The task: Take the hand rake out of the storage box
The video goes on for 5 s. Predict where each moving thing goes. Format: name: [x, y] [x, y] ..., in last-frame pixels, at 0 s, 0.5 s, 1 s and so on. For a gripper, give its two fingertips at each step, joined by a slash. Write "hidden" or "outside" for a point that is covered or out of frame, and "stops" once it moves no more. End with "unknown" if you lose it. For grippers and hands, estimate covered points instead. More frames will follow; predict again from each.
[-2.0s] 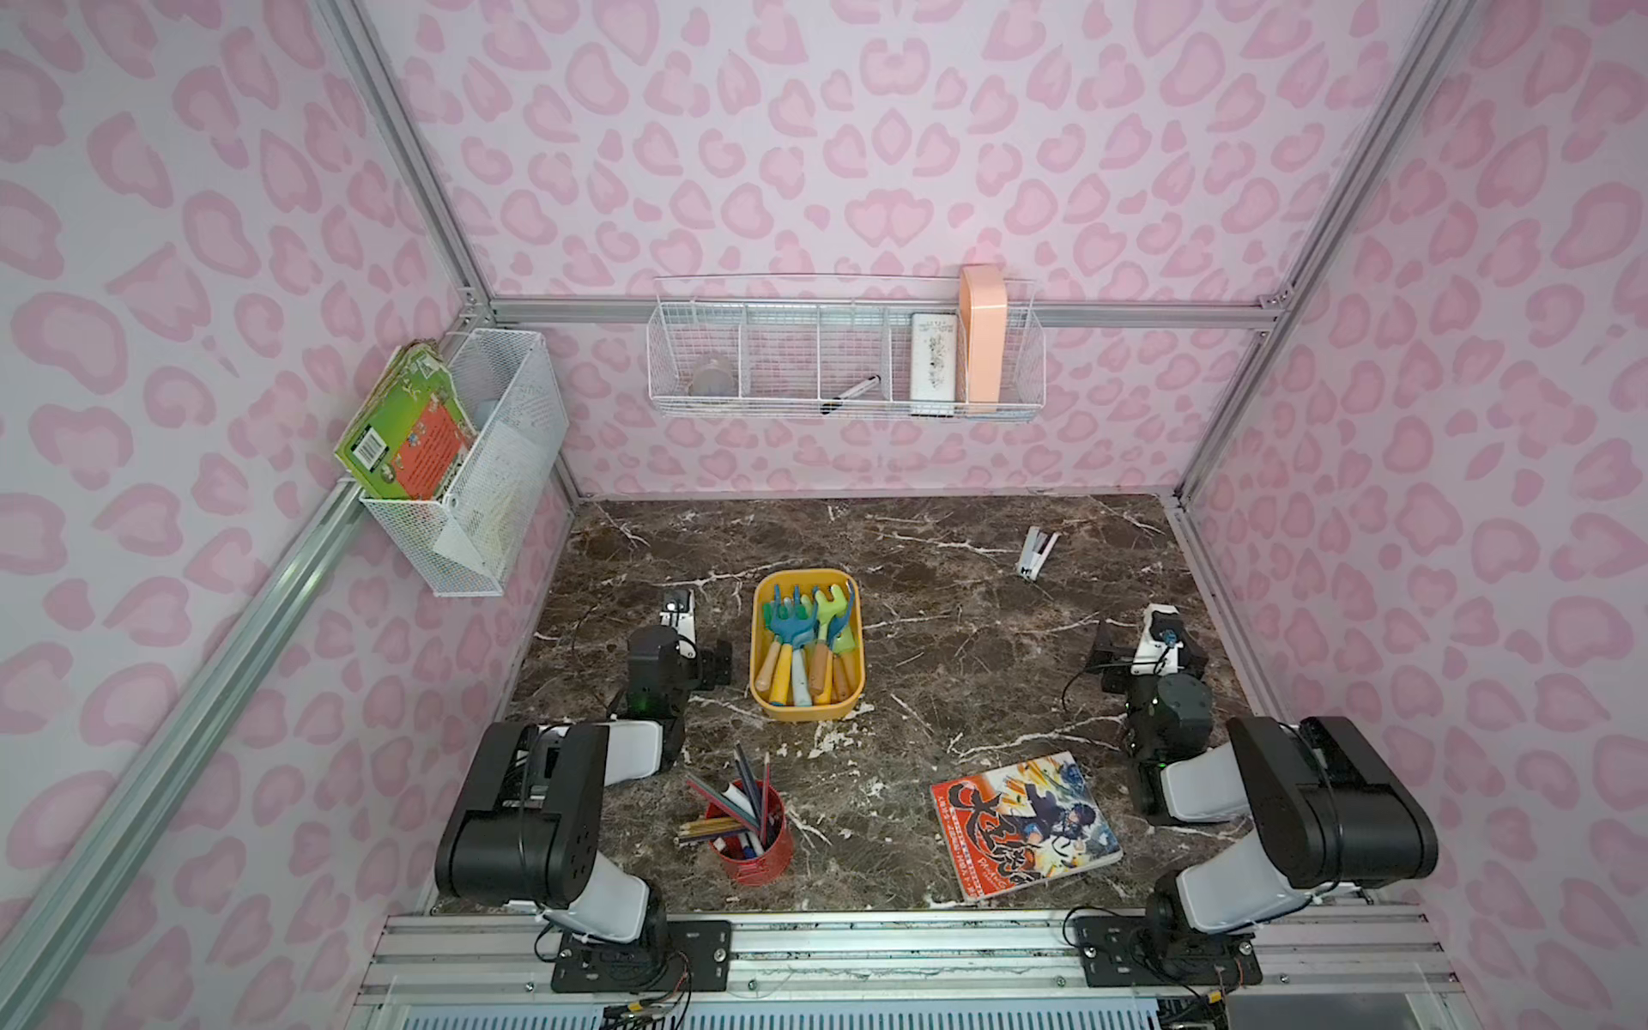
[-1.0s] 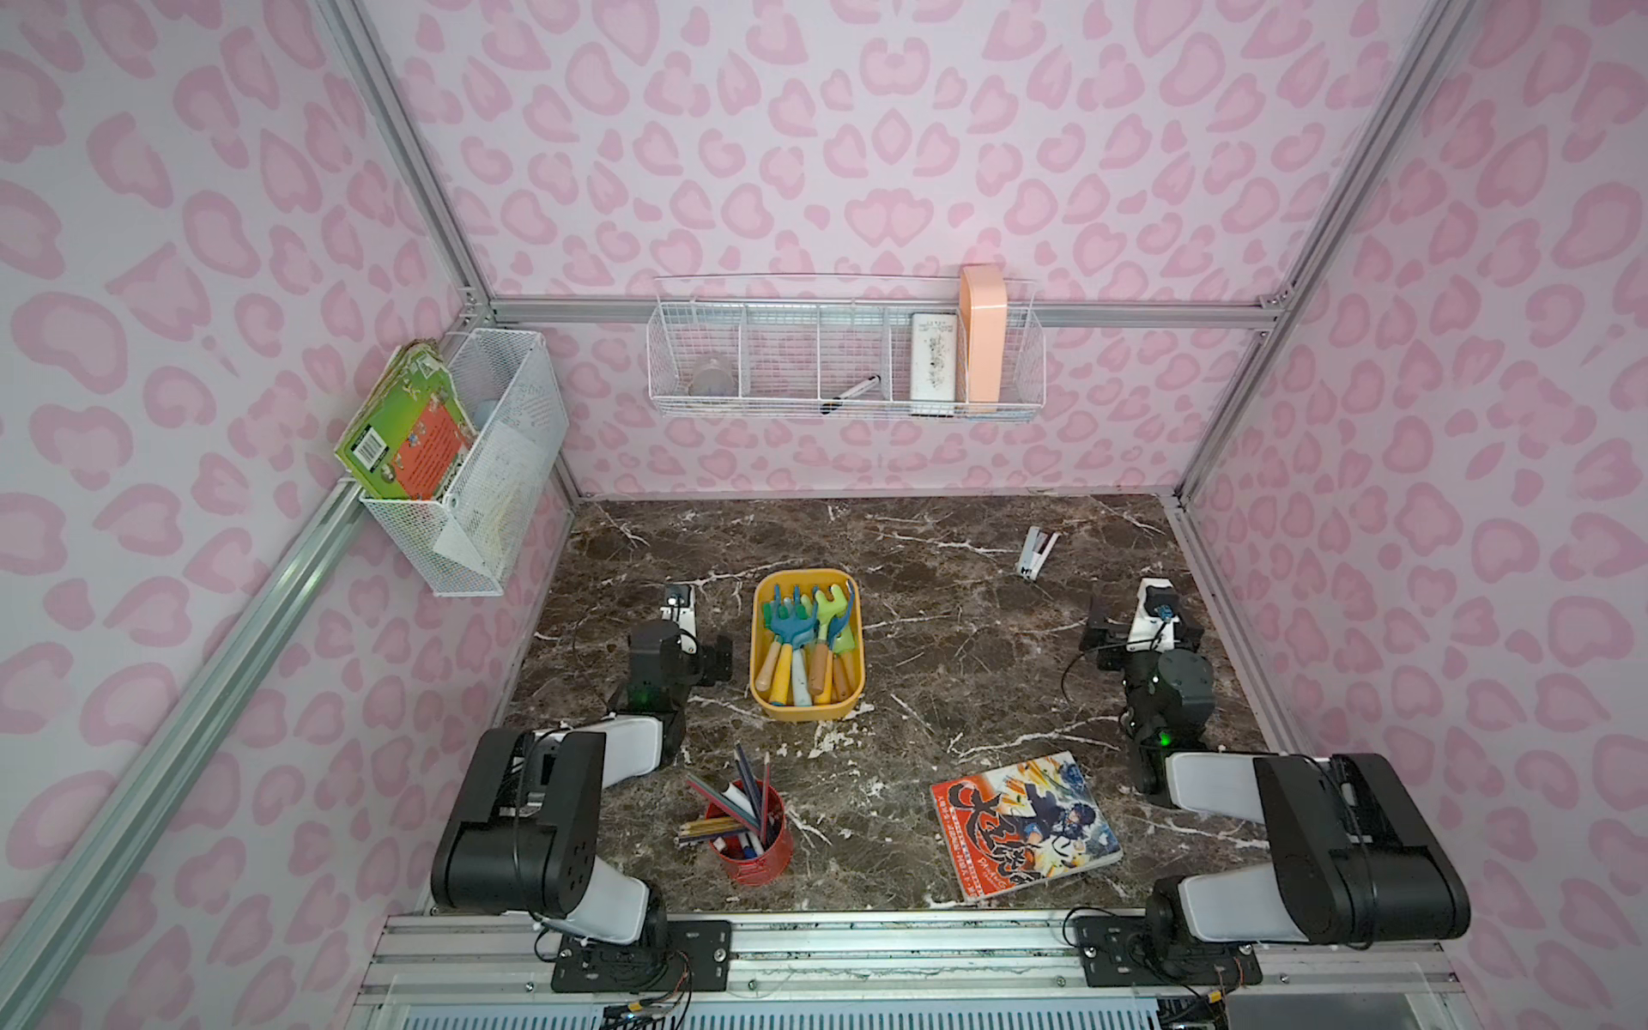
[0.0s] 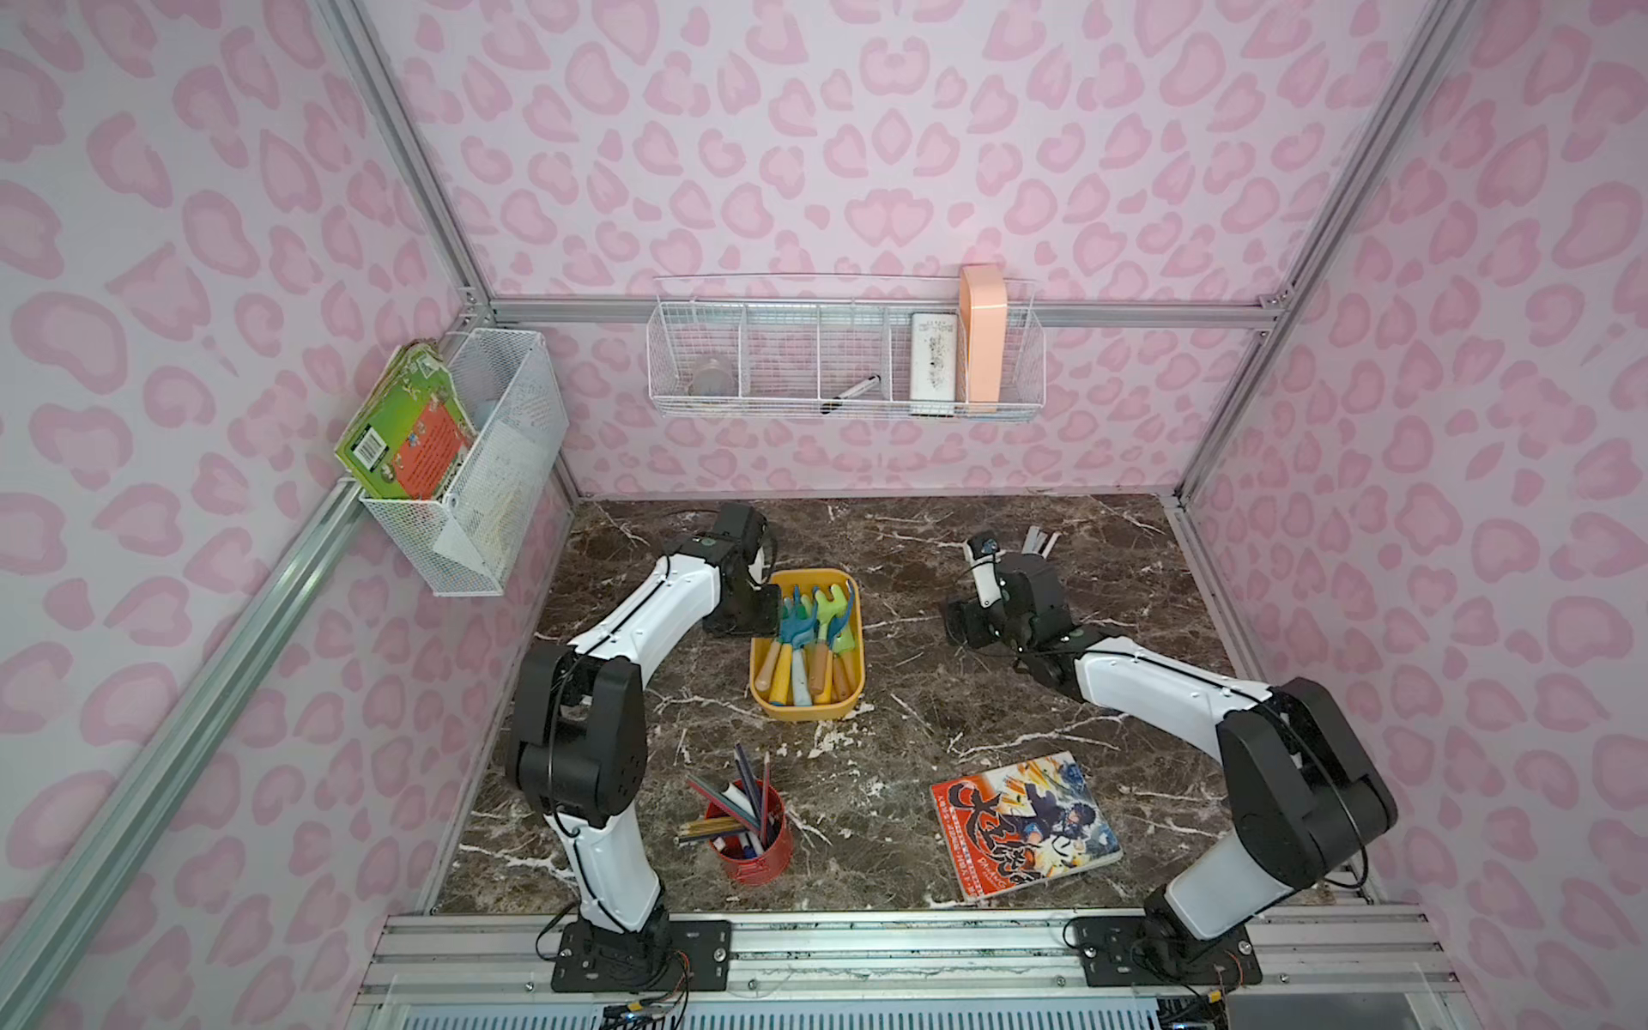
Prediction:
yellow storage box: [806, 644] [804, 632] [802, 621] [798, 603] stops
blue rake with yellow handle: [796, 644] [794, 633] [792, 623] [791, 605] stops
blue rake with yellow handle: [829, 649] [827, 636] [825, 624] [821, 605] stops
light green rake with wooden handle: [824, 636] [821, 625] [818, 613] [814, 595] stops
dark green rake with wooden handle: [775, 641] [775, 629] [775, 616] [773, 600] stops
robot's left gripper: [743, 631]/[774, 629] [747, 633]/[761, 632] [749, 619]/[752, 619] [745, 591]/[755, 590] [774, 589]/[799, 587] [771, 598]/[799, 598] [764, 605]/[788, 606] [776, 598]/[794, 598] [774, 598]/[781, 599] [785, 587]/[801, 586] [771, 592]/[795, 590]

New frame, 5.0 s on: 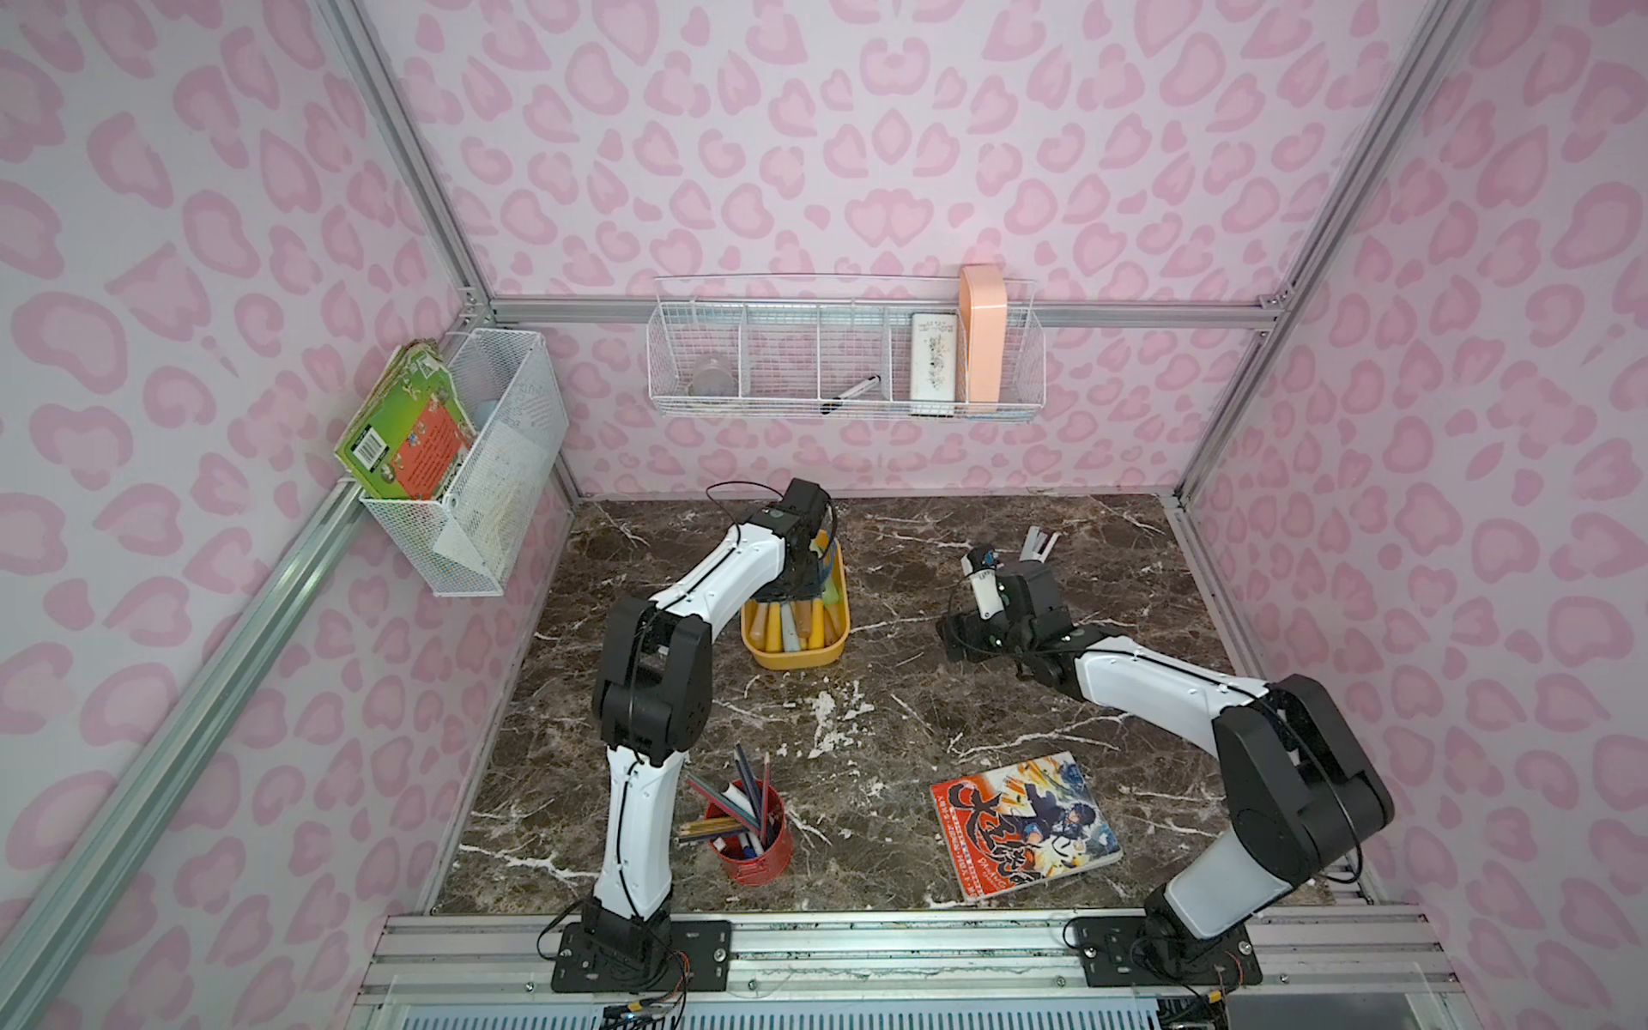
blue rake with yellow handle: [793, 603] [797, 601] [799, 598] [803, 591] [871, 645] [880, 669] stops
robot's left gripper: [771, 592]/[795, 590] [766, 601]/[784, 600] [769, 596]/[779, 596] [788, 577]/[798, 576] [877, 627]/[888, 628] [878, 658]/[889, 658] [864, 671]/[883, 671] [853, 621]/[877, 618] [788, 599]/[814, 594] [810, 591]/[831, 586] [817, 598]/[830, 596]
robot's right gripper: [938, 626]/[988, 610] [937, 627]/[987, 611] [937, 628]/[986, 613] [941, 623]/[990, 610] [989, 613]/[1039, 609] [992, 628]/[1042, 624] [988, 630]/[1037, 626] [979, 631]/[1029, 625] [964, 633]/[1013, 625] stops

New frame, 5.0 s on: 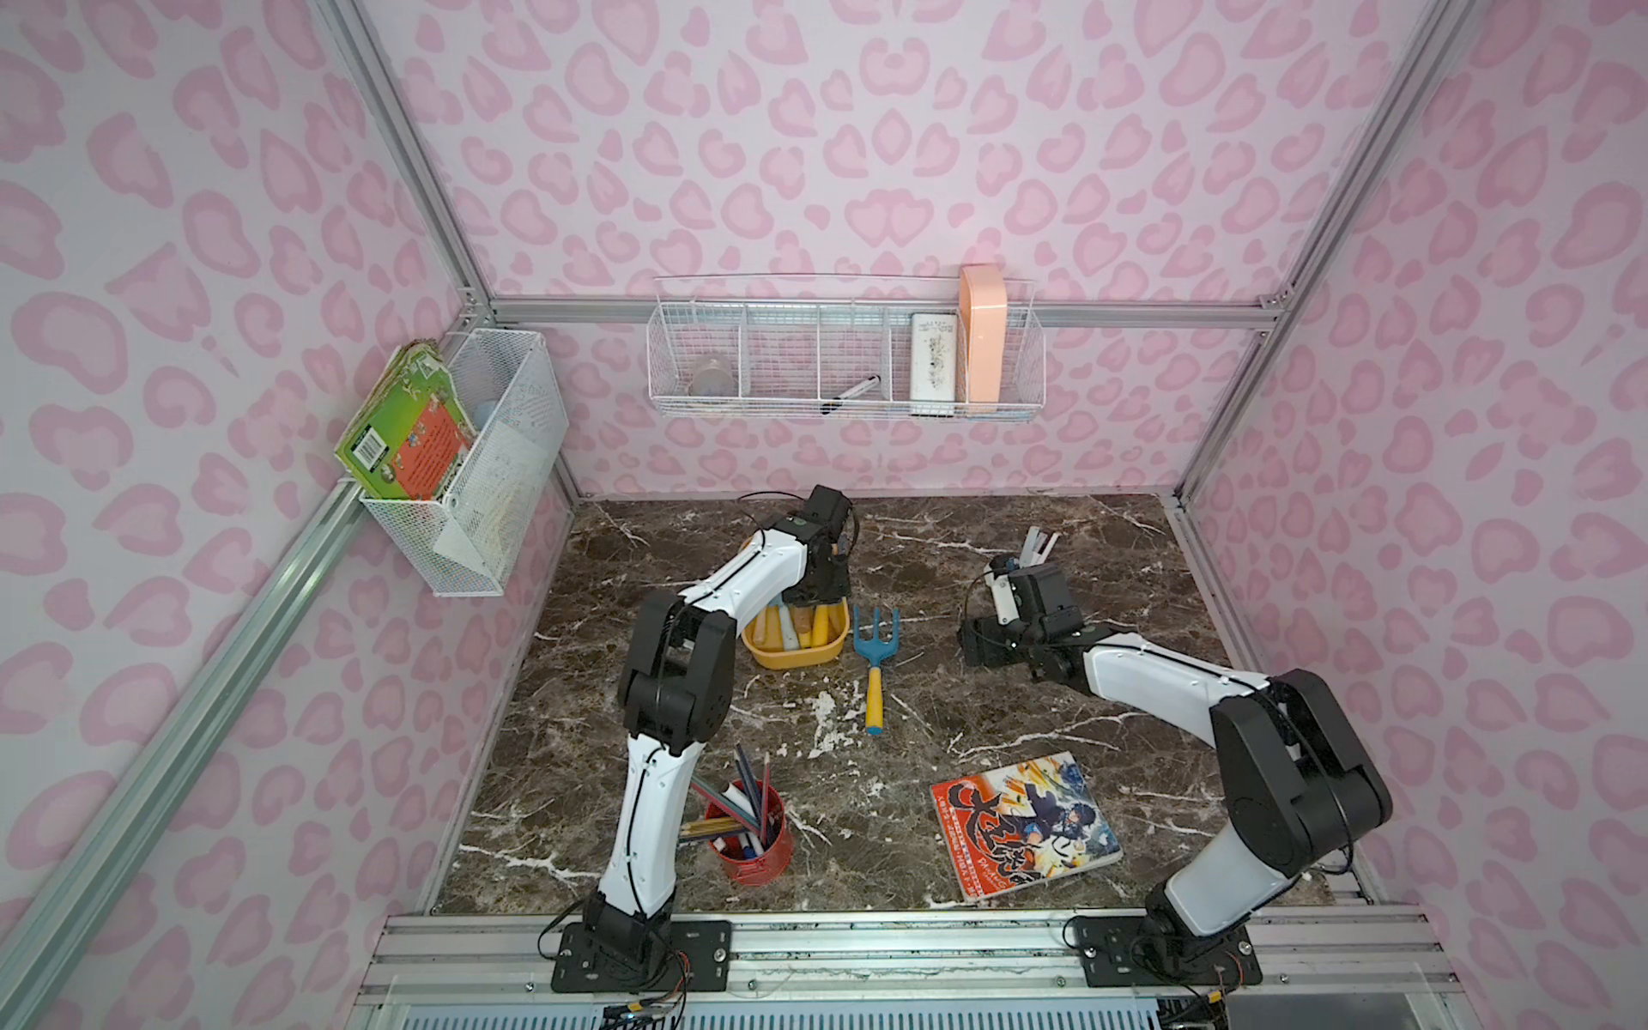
blue rake with yellow handle: [819, 597] [821, 587] [845, 582] [891, 626] [922, 664] stops
robot's left gripper: [817, 598]/[830, 596] [819, 584]/[827, 583] [849, 572]/[858, 571] [912, 638]/[921, 639] [919, 659]/[928, 660] [921, 655]/[930, 656] [922, 668]/[939, 667] [872, 632]/[892, 628] [795, 611]/[815, 608] [774, 606]/[795, 602] [768, 604]/[789, 600]
robot's right gripper: [959, 636]/[1008, 628] [959, 634]/[1008, 625] [967, 622]/[1016, 616] [1019, 614]/[1069, 616] [1023, 624]/[1073, 627] [1021, 631]/[1070, 633] [1012, 634]/[1060, 635] [951, 652]/[991, 647] [920, 656]/[943, 654] [923, 668]/[935, 667] [917, 675]/[936, 673]

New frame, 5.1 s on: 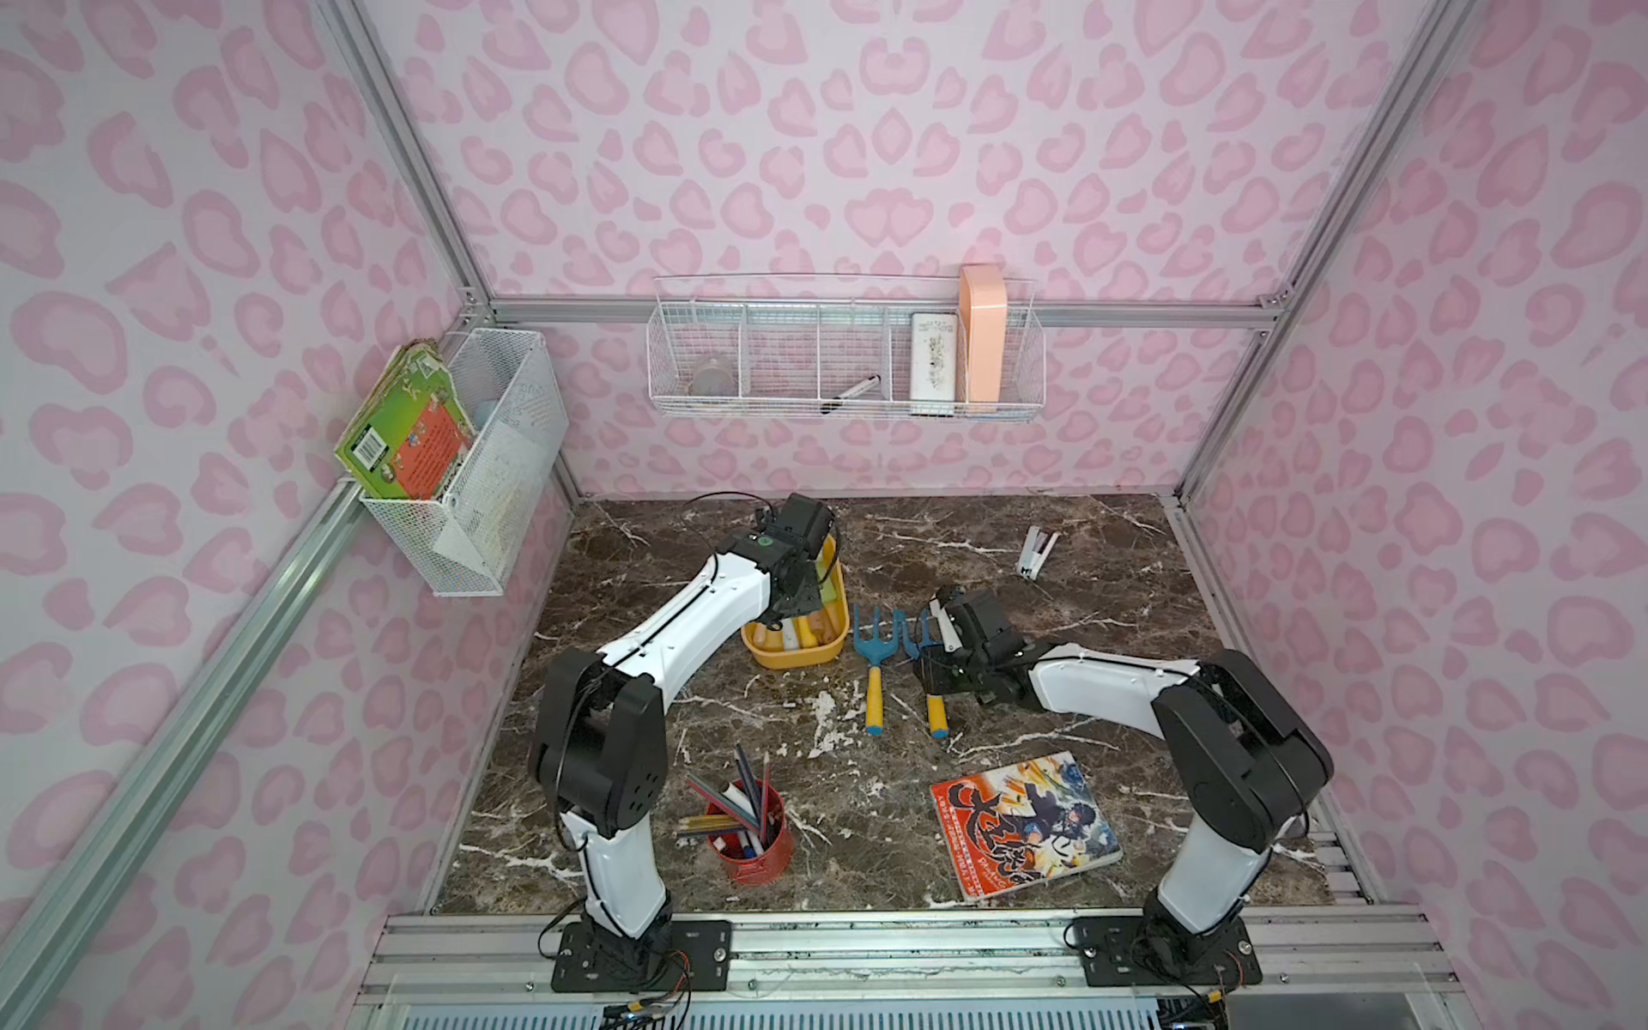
light green rake with wooden handle: [803, 590] [803, 590] [803, 590] [805, 585] [840, 591] [882, 605] [899, 613] stops
robot's left gripper: [770, 604]/[791, 600] [786, 608]/[806, 604] [799, 607]/[819, 603] [802, 598]/[814, 595] [833, 607]/[846, 604] [880, 638]/[893, 637] [891, 643]/[904, 642] stops
robot's right gripper: [916, 668]/[940, 665] [965, 630]/[995, 630] [970, 631]/[1001, 631] [969, 627]/[1000, 627] [934, 598]/[961, 597] [899, 586]/[921, 590] [899, 590]/[908, 595] [906, 586]/[907, 587] [912, 586]/[912, 587] [922, 595]/[925, 599] [900, 579]/[909, 589]

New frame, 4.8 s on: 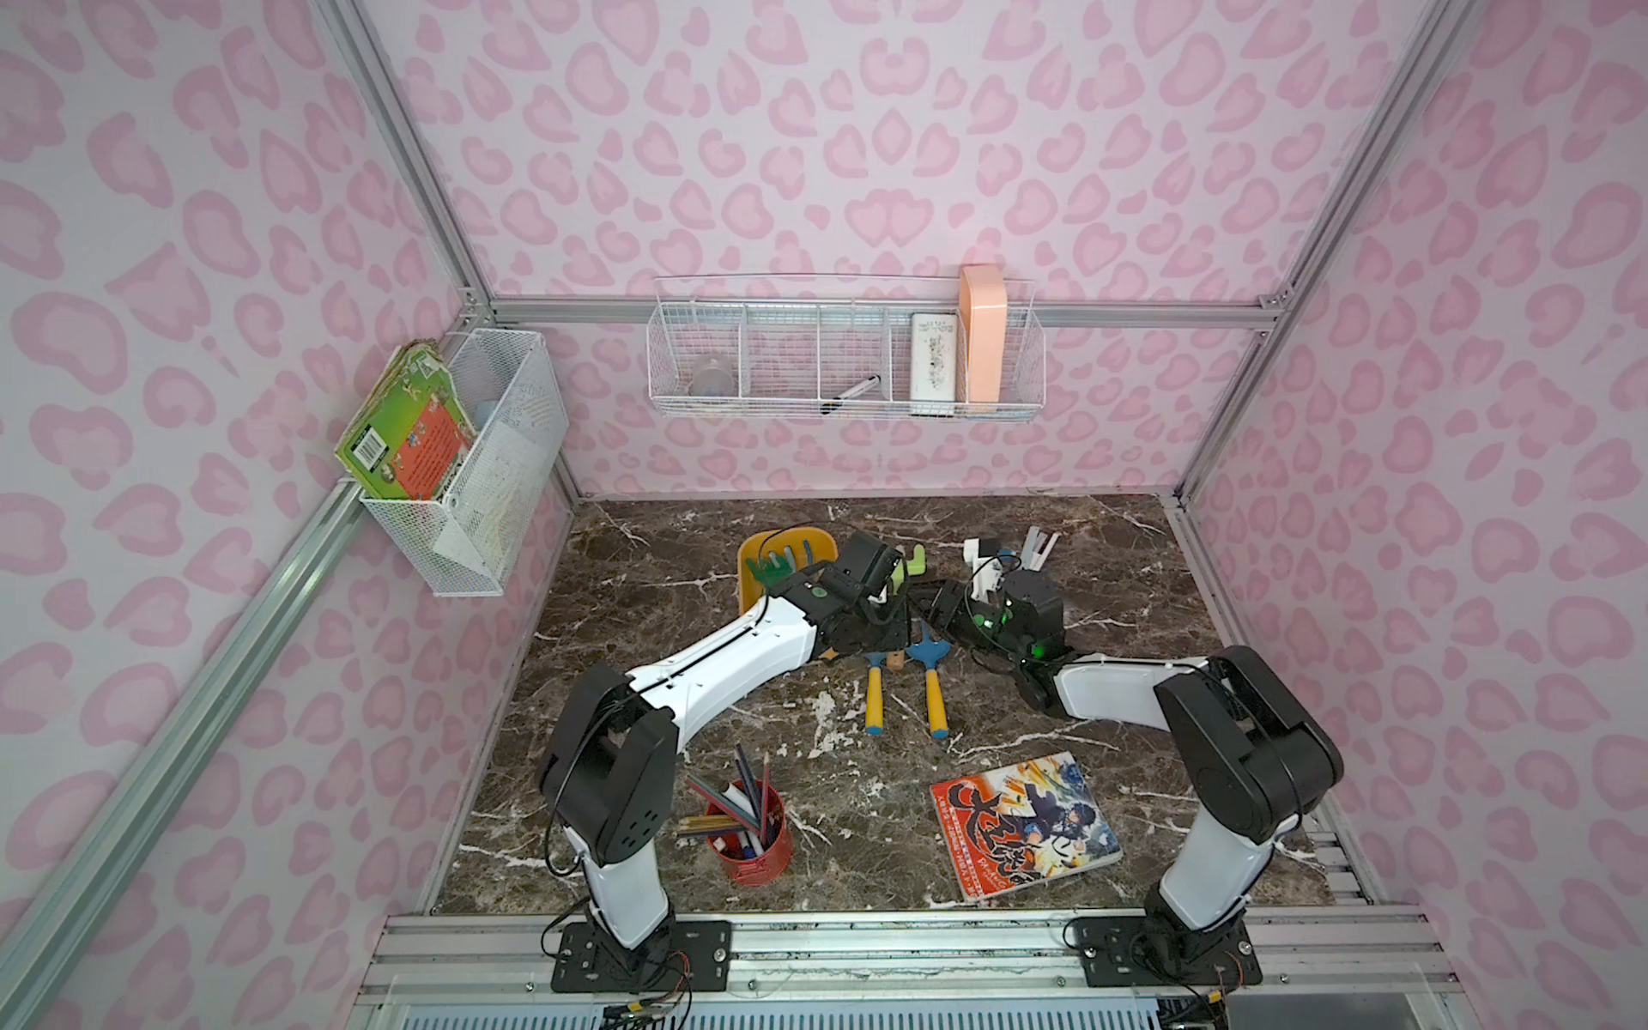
light green rake with wooden handle: [901, 603] [903, 603] [927, 605] [972, 624] [978, 653] [980, 667] stops
robot's left gripper: [893, 633]/[907, 632] [896, 637]/[909, 635] [893, 633]/[917, 629] [834, 600]/[863, 595] [792, 601]/[821, 595] [777, 600]/[806, 593] [758, 595]/[788, 588] [761, 607]/[790, 602] [761, 606]/[784, 603] [756, 612]/[774, 612] [758, 620]/[769, 620]
robot's right gripper: [902, 586]/[912, 596] [897, 572]/[899, 576] [917, 574]/[917, 575] [982, 608]/[983, 608] [983, 642]/[984, 643] [975, 633]/[979, 638] [981, 629]/[993, 642] [992, 631]/[1009, 643] [977, 615]/[998, 623] stops

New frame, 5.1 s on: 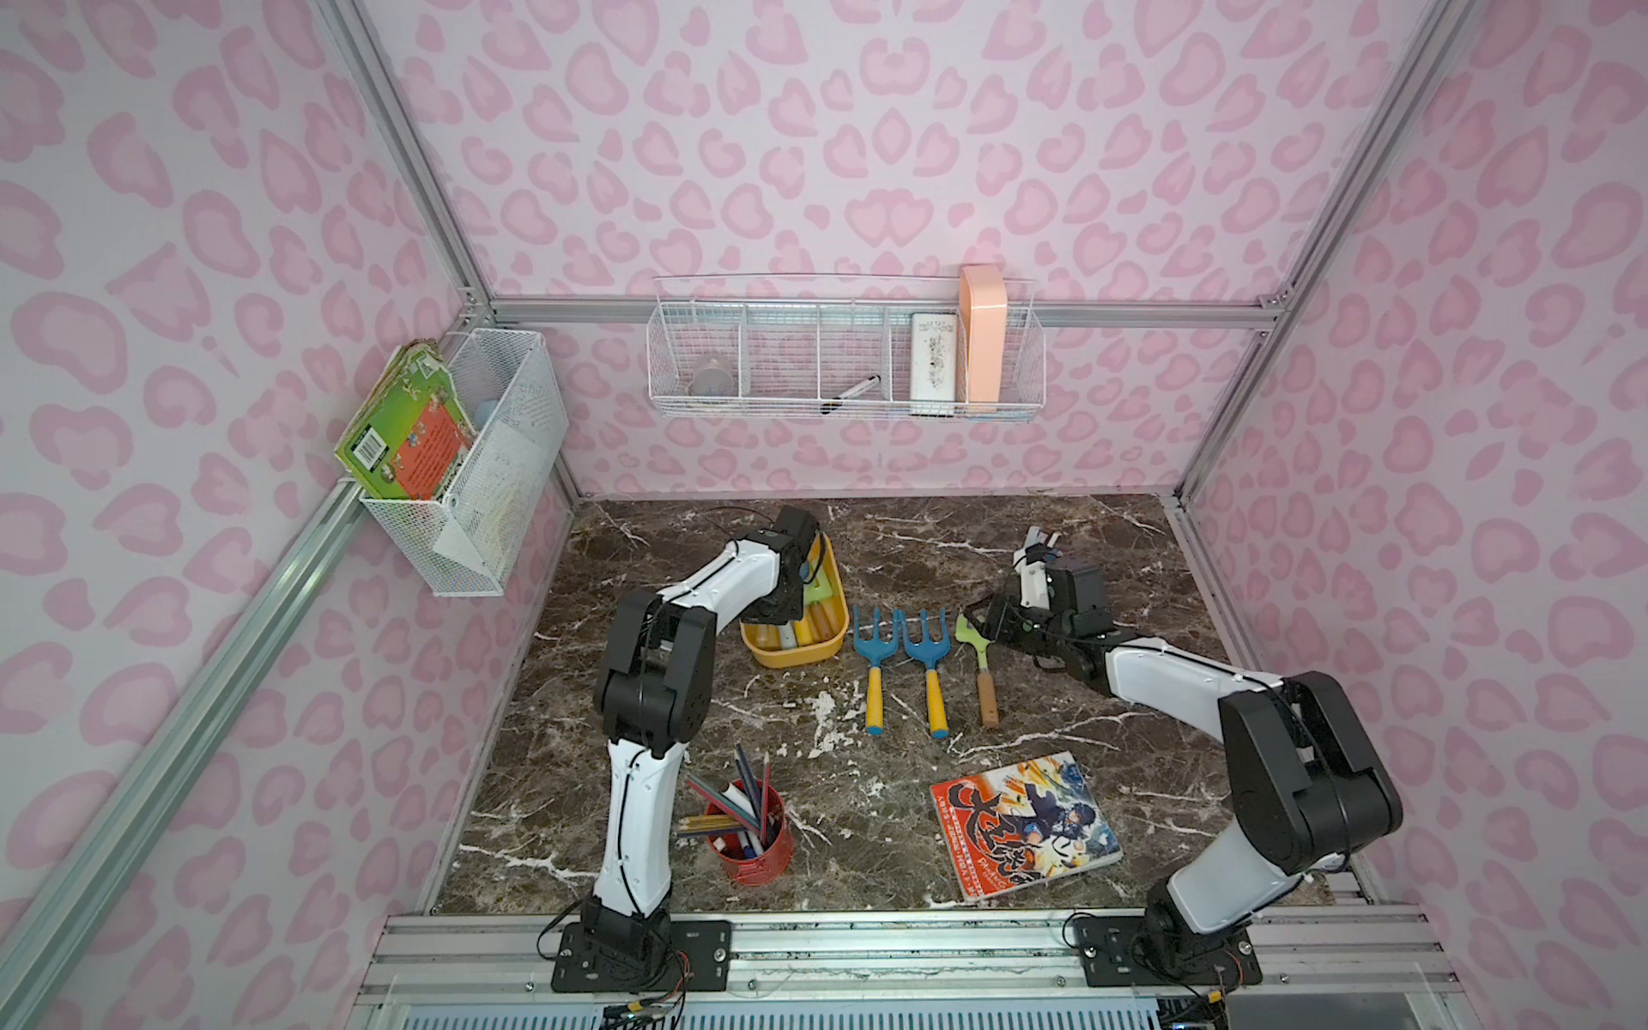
dark green rake with wooden handle: [773, 597] [801, 574] [870, 592] [884, 598] [913, 597] [991, 619] [1034, 647] stops
robot's left gripper: [758, 616]/[768, 616] [799, 594]/[809, 593] [868, 617]/[879, 616] [880, 624]/[891, 623] [878, 626]/[895, 626] [849, 608]/[875, 604] [786, 592]/[812, 585] [778, 601]/[804, 594] [771, 595]/[798, 587] [761, 589]/[788, 581] [753, 586]/[781, 579]
robot's right gripper: [966, 611]/[987, 618] [933, 590]/[955, 594] [894, 564]/[915, 572] [884, 568]/[897, 574] [891, 569]/[891, 569] [1004, 579]/[1005, 580] [1038, 637]/[1039, 638] [1029, 629]/[1029, 630] [1026, 631]/[1031, 635] [1027, 634]/[1038, 642] [1029, 643]/[1044, 652]

